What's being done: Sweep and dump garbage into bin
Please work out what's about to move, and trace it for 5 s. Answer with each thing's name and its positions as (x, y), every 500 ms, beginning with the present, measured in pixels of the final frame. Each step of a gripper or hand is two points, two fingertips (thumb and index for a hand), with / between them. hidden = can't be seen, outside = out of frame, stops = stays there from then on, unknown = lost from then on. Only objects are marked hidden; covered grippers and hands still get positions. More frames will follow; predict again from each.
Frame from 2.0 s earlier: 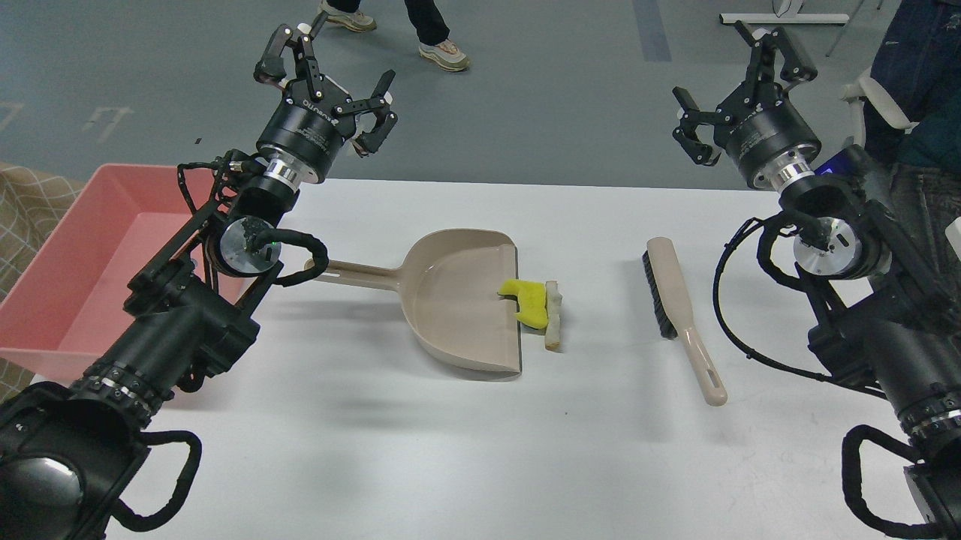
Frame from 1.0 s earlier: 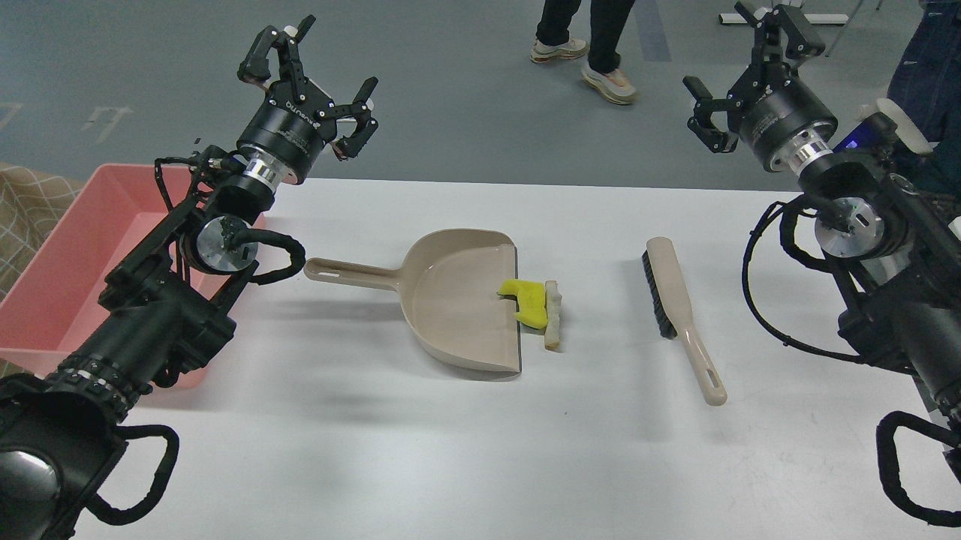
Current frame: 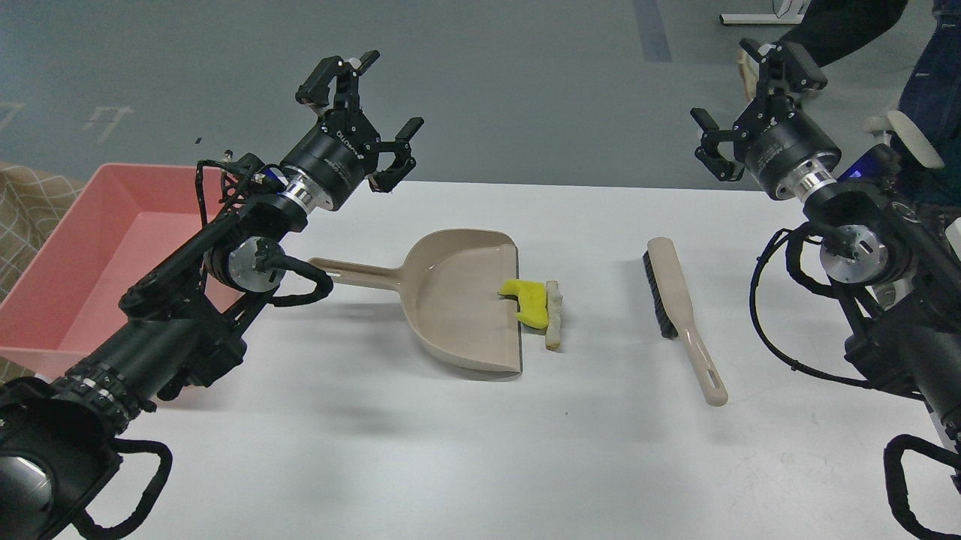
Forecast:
robot's left gripper: (374, 57)/(416, 117) (371, 55)/(410, 116) (360, 39)/(390, 107) (350, 138)/(344, 182) (363, 252)/(350, 288) (340, 277)/(321, 312) (360, 266)/(345, 304) (356, 248)/(342, 283) (353, 249)/(343, 276) (352, 256)/(352, 256) (354, 251)/(354, 251)
robot's right gripper: (746, 43)/(698, 107) (742, 46)/(694, 109) (744, 44)/(696, 108) (747, 48)/(699, 111) (749, 54)/(702, 117) (749, 56)/(702, 118) (749, 57)/(702, 119) (749, 54)/(702, 116) (749, 52)/(702, 115) (753, 51)/(706, 114) (759, 51)/(715, 115)

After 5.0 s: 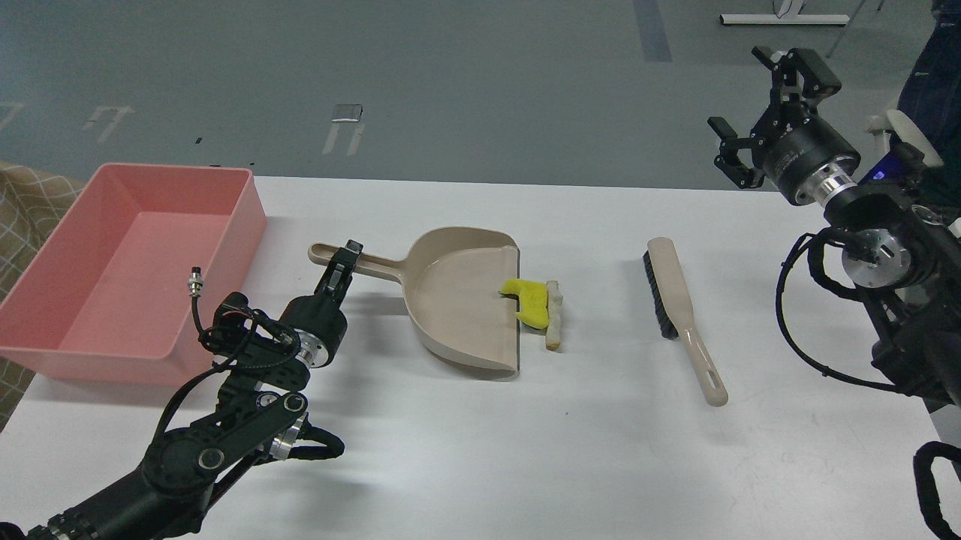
beige dustpan: (441, 294) (440, 288) (442, 287) (442, 284) (441, 282) (437, 281) (437, 285) (430, 289) (421, 294) stops
beige hand brush with black bristles: (679, 312) (679, 312) (679, 312) (679, 312) (679, 312) (678, 312) (675, 310) (670, 309) (613, 319) (535, 327) (495, 304)
yellow sponge piece: (527, 301) (529, 300) (530, 300) (529, 300) (529, 299) (528, 299) (528, 299) (524, 299) (508, 302) (478, 304) (434, 307)
white bread slice piece: (553, 315) (553, 315) (553, 315) (553, 315) (553, 315) (553, 315) (553, 315) (553, 315) (537, 317) (505, 321) (469, 324)
robot's left gripper: (354, 251)/(354, 251) (353, 236)/(353, 236) (356, 236)/(356, 236) (357, 234)/(357, 234) (355, 232)/(355, 232) (351, 230)/(351, 230) (352, 231)/(352, 231) (344, 236)/(344, 236) (334, 248)/(334, 248) (337, 249)/(337, 249) (340, 256)/(340, 256)
robot's right gripper: (759, 51)/(716, 116) (754, 185)/(780, 231) (747, 305)/(801, 319) (688, 340)/(737, 350) (669, 351)/(713, 357) (673, 363)/(706, 367) (684, 368)/(692, 368) (684, 365)/(684, 365) (630, 381)/(630, 381) (542, 388)/(542, 388) (504, 370)/(504, 370)

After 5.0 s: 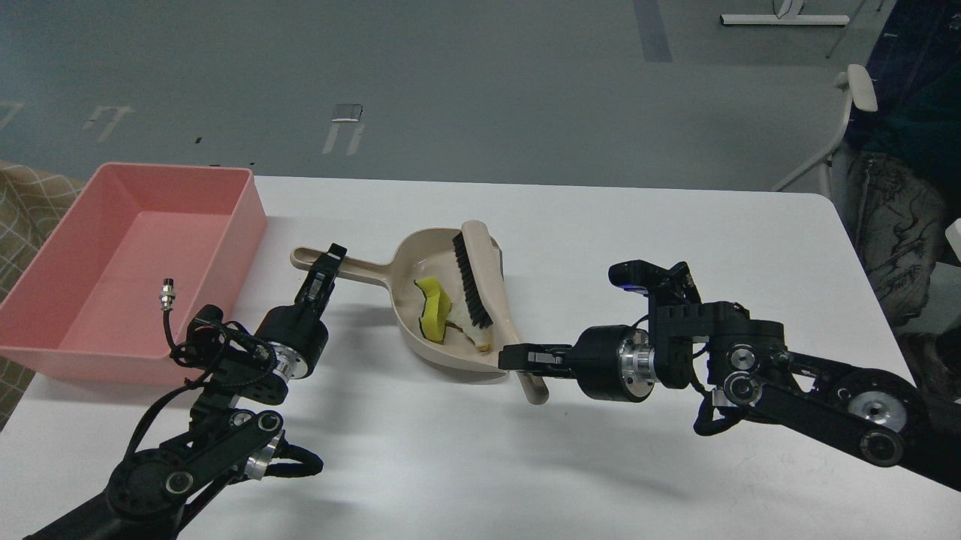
beige dustpan: (425, 295) (437, 276) (326, 157) (160, 111) (92, 135) (19, 147) (99, 60) (364, 164) (449, 246) (447, 273) (449, 292)
beige hand brush with black bristles: (494, 303) (570, 216) (689, 246) (709, 260) (705, 265) (701, 270) (695, 280) (697, 289) (699, 295) (694, 301) (688, 307)
yellow sponge piece: (432, 307) (441, 290) (326, 172) (171, 142) (173, 219) (169, 310) (153, 334) stops
white bread slice piece: (468, 324) (480, 296) (371, 173) (221, 140) (213, 209) hidden hidden hidden hidden hidden hidden
robot's left gripper: (340, 256)/(340, 256) (336, 252)/(336, 252) (234, 166)/(234, 166) outside outside outside outside (273, 97)/(273, 97) (368, 200)/(368, 200) (371, 231)/(371, 231) (368, 221)/(350, 258)
robot's right gripper: (504, 367)/(504, 367) (587, 278)/(587, 278) (710, 308)/(710, 308) (707, 319)/(707, 319) (705, 322)/(705, 322) (698, 327)/(698, 327) (692, 335)/(692, 335) (694, 343)/(694, 343) (697, 349)/(697, 349) (690, 358)/(690, 358) (687, 361)/(687, 361)

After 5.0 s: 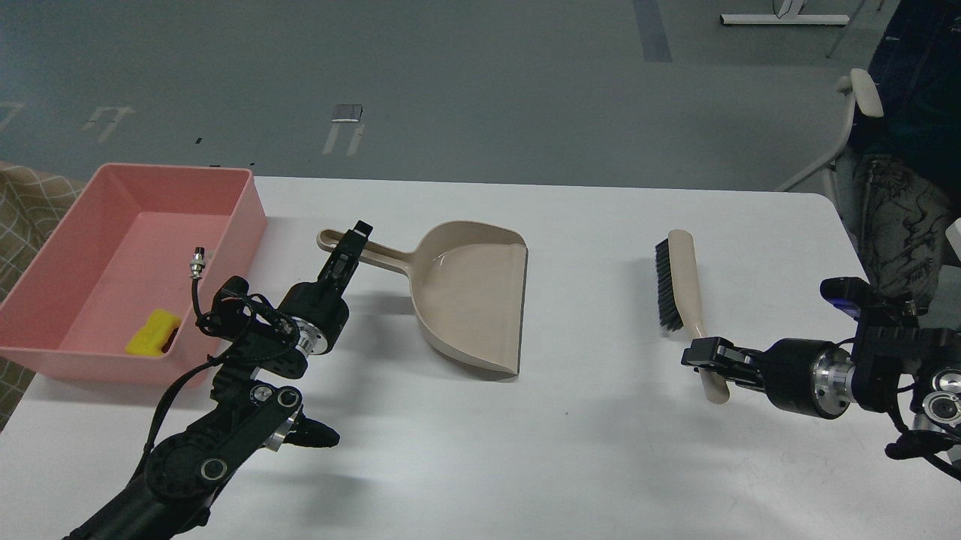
beige hand brush with black bristles: (688, 307) (686, 316) (698, 323) stops
human hand on the left: outside outside outside outside outside outside outside outside outside (755, 98)/(745, 99) (717, 80)/(706, 79)
robot's left gripper: (368, 221)/(350, 258) (365, 261)/(348, 296) (360, 261)/(349, 299) (337, 285)/(326, 321) (246, 168)/(275, 221) (146, 8)/(213, 74) outside/(252, 30) outside/(285, 54) (202, 9)/(267, 65) (276, 42)/(315, 102) (299, 58)/(336, 116)
robot's right gripper: (687, 362)/(687, 362) (688, 369)/(688, 369) (689, 366)/(729, 386) (739, 348)/(789, 372) (818, 148)/(857, 183) outside/(868, 18) outside/(810, 44) outside/(740, 55) (761, 5)/(715, 74) (738, 59)/(705, 125) (727, 100)/(696, 161)

